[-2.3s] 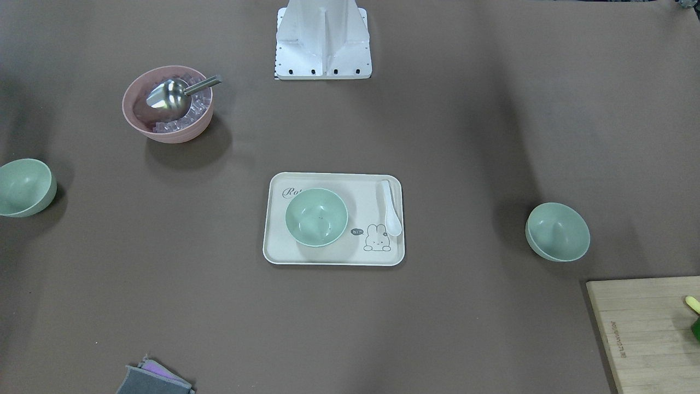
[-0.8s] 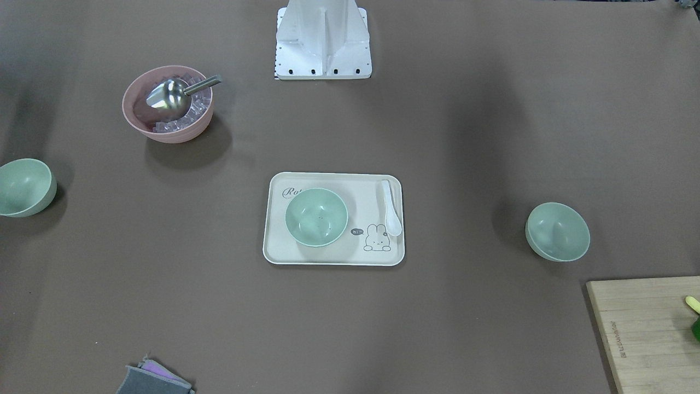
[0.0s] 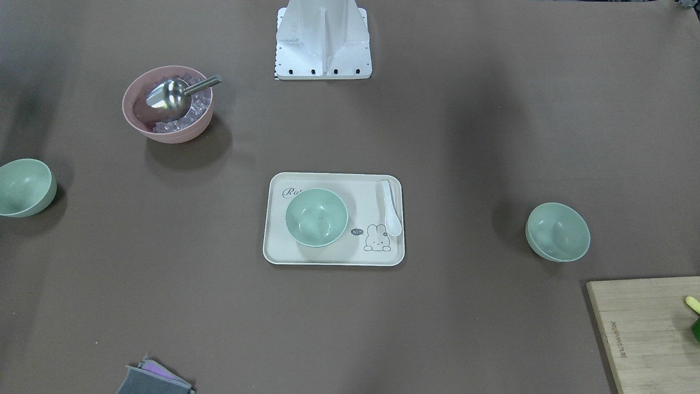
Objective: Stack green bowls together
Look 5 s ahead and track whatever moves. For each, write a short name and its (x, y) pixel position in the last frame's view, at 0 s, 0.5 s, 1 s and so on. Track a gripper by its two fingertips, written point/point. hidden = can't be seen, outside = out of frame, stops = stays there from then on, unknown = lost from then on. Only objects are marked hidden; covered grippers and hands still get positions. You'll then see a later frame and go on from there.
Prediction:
green bowl: (24, 187) (24, 187) (24, 187) (24, 187) (24, 187) (25, 188) (43, 198) (60, 209) (133, 210) (246, 204) (296, 201)
robot's left gripper: outside outside outside outside outside outside outside/(692, 105) outside/(679, 110) (660, 142)/(628, 138) (629, 167)/(597, 166) (623, 177)/(590, 175)
robot's right gripper: outside outside outside outside outside outside outside (12, 212)/(10, 212) (101, 237)/(99, 237) (226, 216)/(225, 216) (283, 206)/(281, 206)

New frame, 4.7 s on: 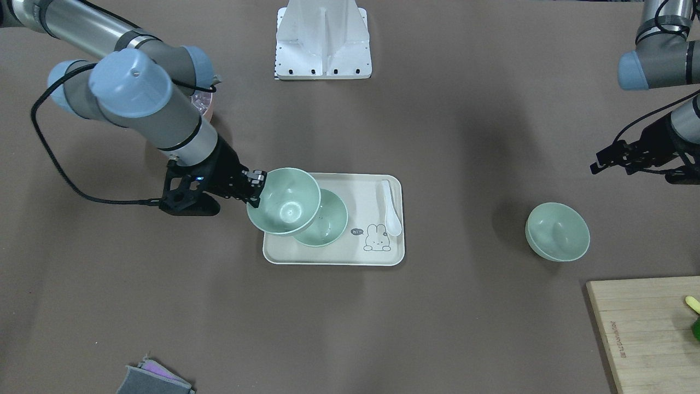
green bowl: (284, 201) (301, 201) (317, 201) (318, 206) (318, 212) stops
green bowl: (558, 232) (558, 232) (558, 232) (558, 232) (558, 232) (558, 232) (558, 232) (552, 230) (544, 228) (457, 217) (370, 206)
robot's left gripper: (626, 172)/(593, 171) (622, 178)/(589, 176) (621, 178)/(588, 177) (621, 178)/(588, 177) (617, 187)/(584, 186) (598, 205)/(565, 206) (592, 219)/(563, 221) (584, 223)/(562, 225) (567, 227)/(566, 227) (523, 228)/(522, 228) (397, 204)/(395, 205)
robot's right gripper: (256, 207)/(254, 207) (288, 206)/(286, 206) (290, 204)/(289, 204) (291, 205)/(289, 205) (292, 211)/(290, 211) (290, 210)/(254, 209) (238, 207)/(198, 206) (228, 206)/(189, 205) (219, 204)/(180, 203) (140, 203)/(100, 204) (40, 200)/outside

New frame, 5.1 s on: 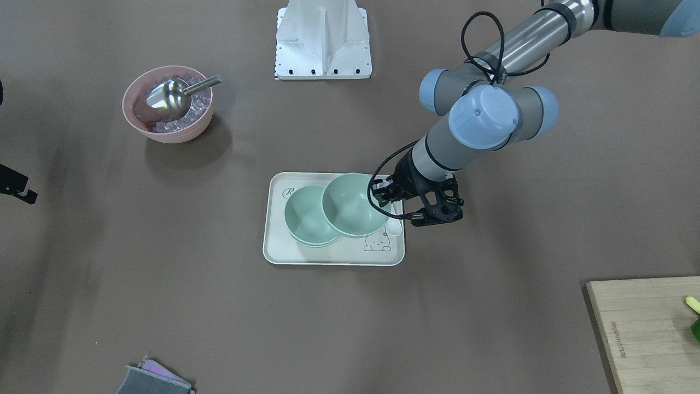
green bowl: (355, 205) (342, 207) (328, 210) (317, 212) stops
robot's left gripper: (386, 203)/(384, 203) (359, 196)/(357, 196) (347, 198)/(345, 198) (353, 205)/(340, 205) (406, 207)/(368, 207) (564, 189)/(526, 180) (692, 162)/(650, 150) outside/(684, 132) outside/(693, 132) outside/(693, 128) outside/(696, 121)
robot's right gripper: (29, 200)/outside (8, 205)/outside (7, 205)/outside (7, 205)/outside (7, 206)/outside outside outside outside outside stops

